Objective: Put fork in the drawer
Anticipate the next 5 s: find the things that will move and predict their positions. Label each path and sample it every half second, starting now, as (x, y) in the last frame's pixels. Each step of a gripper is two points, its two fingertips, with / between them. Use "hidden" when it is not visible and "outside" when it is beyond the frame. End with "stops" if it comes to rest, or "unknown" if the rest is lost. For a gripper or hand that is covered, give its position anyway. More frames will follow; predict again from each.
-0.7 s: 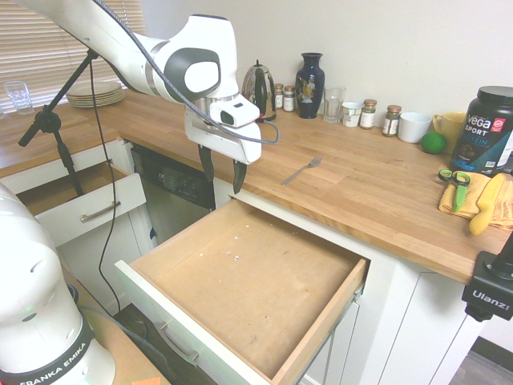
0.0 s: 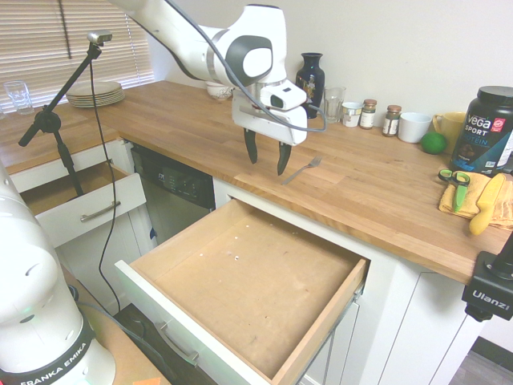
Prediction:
metal fork: (303, 169) (303, 169) (303, 169) (303, 169) (303, 169) (302, 169) (298, 169) (299, 167) (302, 160) (300, 156) (267, 180)
gripper: (284, 170)/(260, 160) (308, 160)/(285, 151) (316, 161)/(294, 153) (319, 170)/(298, 161) (317, 168)/(297, 160) (310, 166)/(299, 161) (304, 165)/(302, 164) (303, 164)/(303, 164) (309, 155)/(309, 155) (309, 142)/(309, 142) (283, 150)/(283, 150)

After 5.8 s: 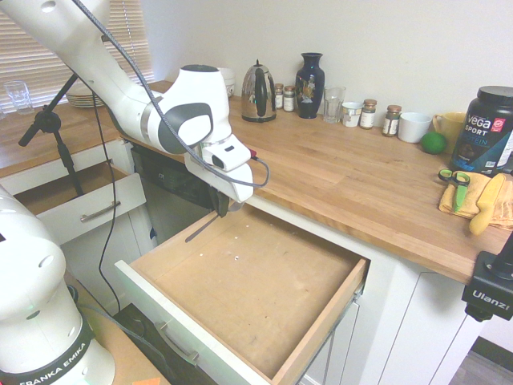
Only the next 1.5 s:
metal fork: (216, 219) (223, 244) (233, 274) (240, 277)
gripper: (223, 213)/(223, 213) (232, 235)/(232, 235) (244, 272)/(244, 272) (247, 268)/(247, 268)

